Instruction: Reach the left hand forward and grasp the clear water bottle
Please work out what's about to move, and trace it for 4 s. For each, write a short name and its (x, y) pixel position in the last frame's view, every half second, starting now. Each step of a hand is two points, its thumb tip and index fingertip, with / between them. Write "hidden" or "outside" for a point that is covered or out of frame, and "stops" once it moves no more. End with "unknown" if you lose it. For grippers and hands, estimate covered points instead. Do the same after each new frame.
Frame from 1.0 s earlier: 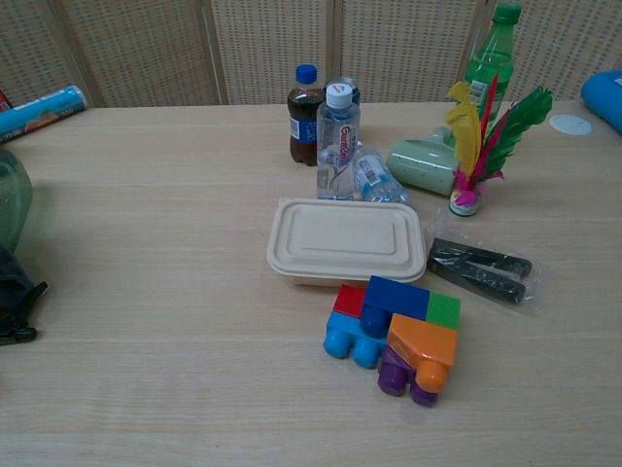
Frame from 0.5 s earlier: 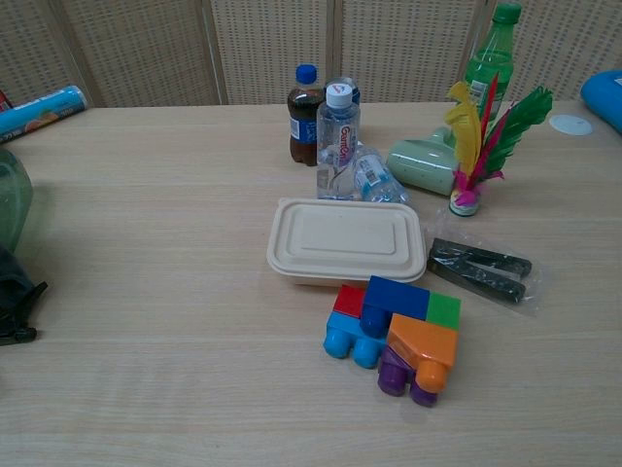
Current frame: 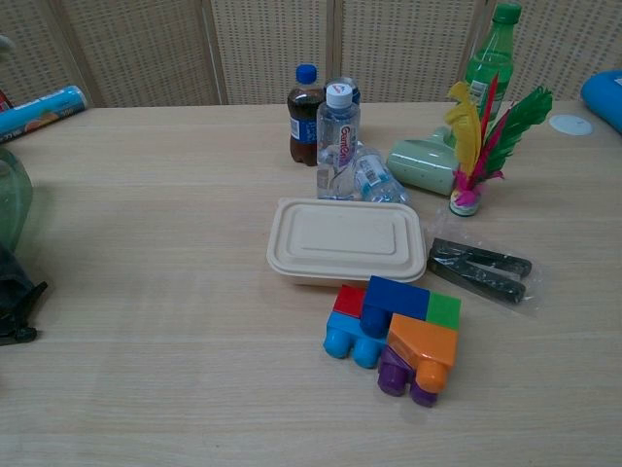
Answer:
clear water bottle with white cap and red label: (337, 146) (337, 146) (337, 146) (337, 146) (337, 146) (342, 145) (339, 153) (326, 126) (319, 93)
five-fingered robot hand: outside (219, 165)/(214, 87) (249, 170)/(243, 99) (285, 175)/(279, 103) (321, 183)/(311, 110) (351, 179)/(333, 109) (358, 179)/(336, 117) (349, 146)/(325, 88) (346, 107)/(316, 47)

